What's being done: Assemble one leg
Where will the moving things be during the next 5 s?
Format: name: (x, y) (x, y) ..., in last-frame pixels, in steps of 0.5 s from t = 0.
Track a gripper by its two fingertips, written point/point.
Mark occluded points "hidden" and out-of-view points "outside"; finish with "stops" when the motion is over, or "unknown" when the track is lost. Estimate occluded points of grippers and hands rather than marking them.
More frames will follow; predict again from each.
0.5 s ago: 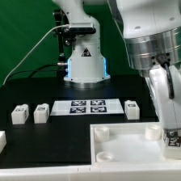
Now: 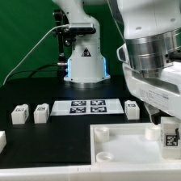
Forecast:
gripper: (159, 125)/outside (150, 130)/outside (154, 131)/outside (161, 129)/(179, 131) (164, 127)/(175, 134) (170, 126)/(172, 134) (161, 124)/outside (154, 128)/outside (154, 132)/outside (160, 132)/(178, 133) (159, 132)/(177, 134)

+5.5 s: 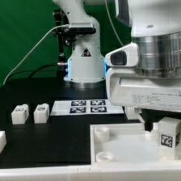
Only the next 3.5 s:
gripper: (153, 131)/outside (149, 131)/outside (159, 133)/(176, 135) (160, 132)/(175, 136) (166, 130)/(170, 137) (167, 129)/(167, 136) (169, 125)/(169, 140) (178, 112)/(179, 126)

